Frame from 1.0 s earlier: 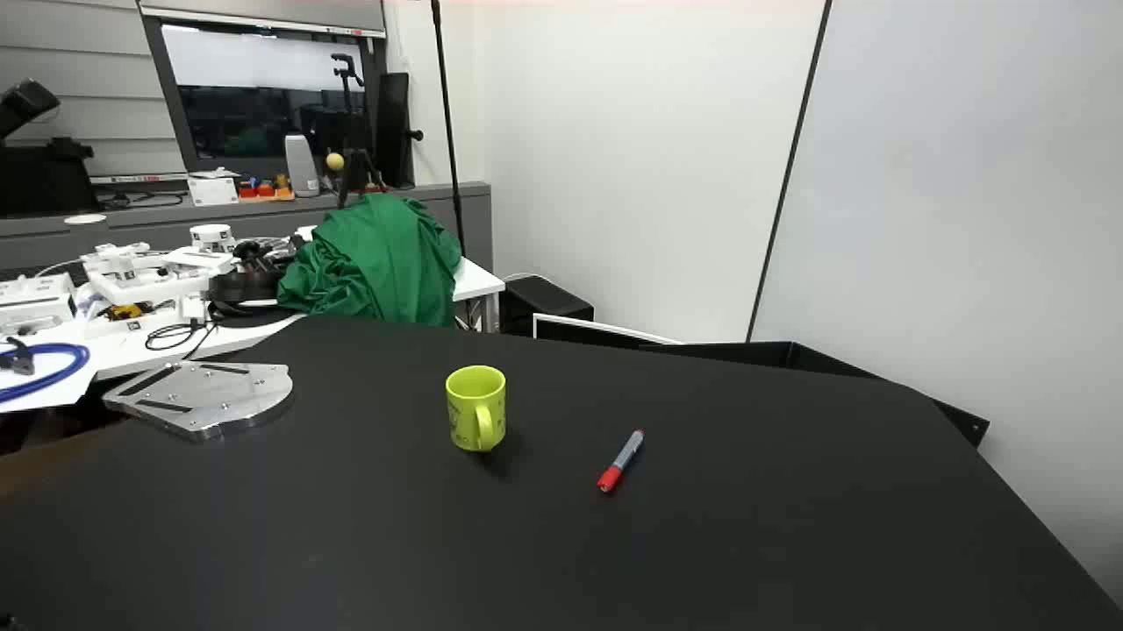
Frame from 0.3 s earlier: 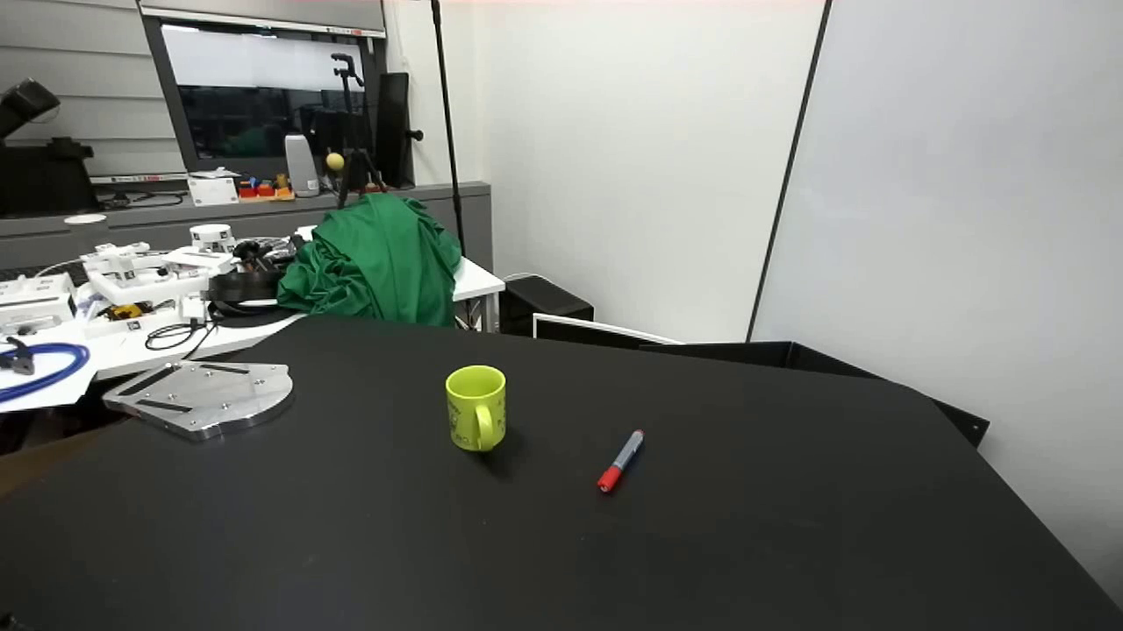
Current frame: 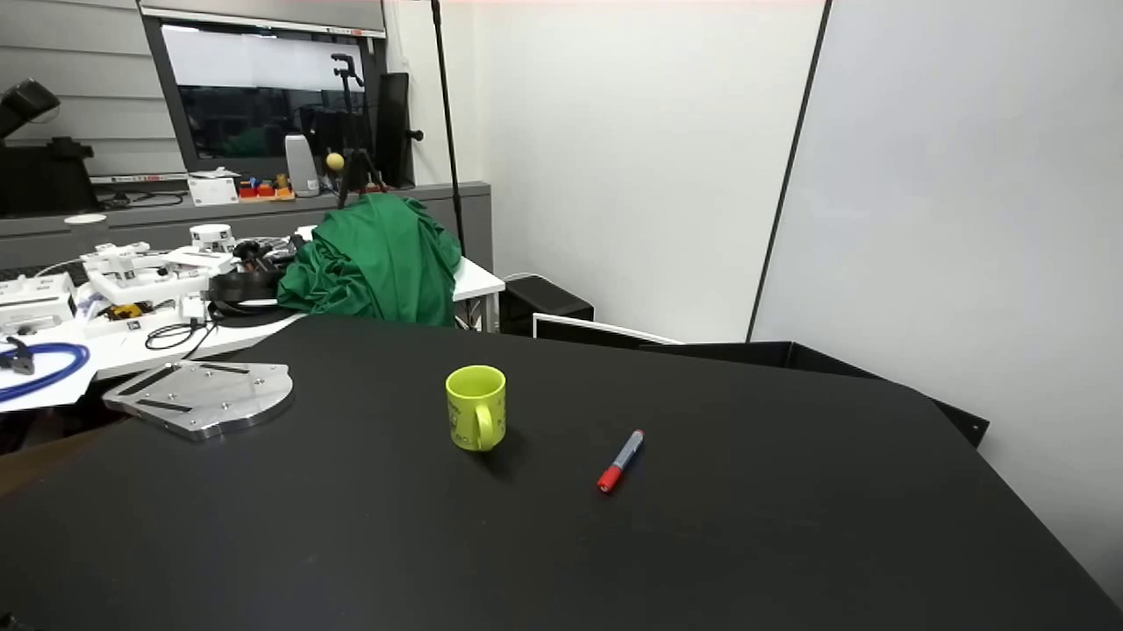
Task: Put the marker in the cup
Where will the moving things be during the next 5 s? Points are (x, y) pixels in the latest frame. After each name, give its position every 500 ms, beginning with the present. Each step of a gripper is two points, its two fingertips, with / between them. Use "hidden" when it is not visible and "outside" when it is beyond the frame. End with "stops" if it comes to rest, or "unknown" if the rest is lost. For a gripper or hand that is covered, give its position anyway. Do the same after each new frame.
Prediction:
grey marker with red cap: (621, 461) (621, 461) (621, 461) (621, 461) (621, 461) (621, 461) (624, 462) (627, 462) (632, 461) (641, 417) (592, 362)
gripper: outside (678, 134)/(579, 143) (683, 246)/(608, 237) (674, 347)/(608, 332) (663, 434)/(600, 419) (643, 463)/(584, 445) (653, 481)/(597, 457) (640, 498)/(605, 480) (637, 476)/(625, 470) (654, 424)/(641, 418) (581, 366)/(571, 360)

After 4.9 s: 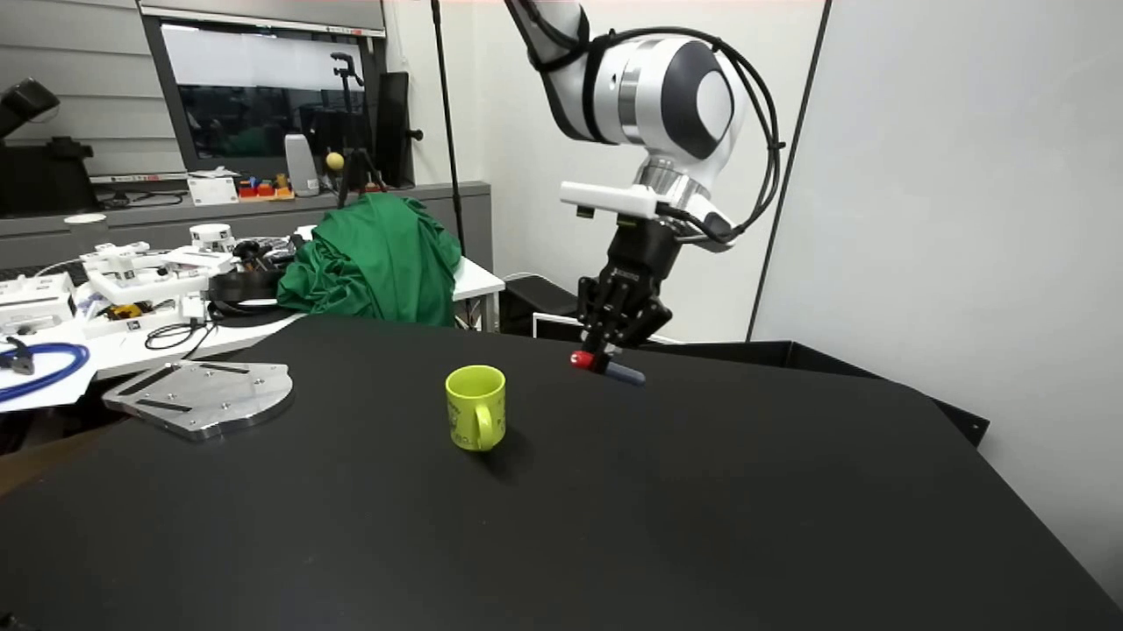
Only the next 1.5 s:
grey marker with red cap: (607, 368) (499, 326) (456, 324) (452, 365)
gripper: (598, 374)/(588, 367) (480, 320)/(475, 315) (439, 319)/(437, 314) (435, 362)/(434, 357)

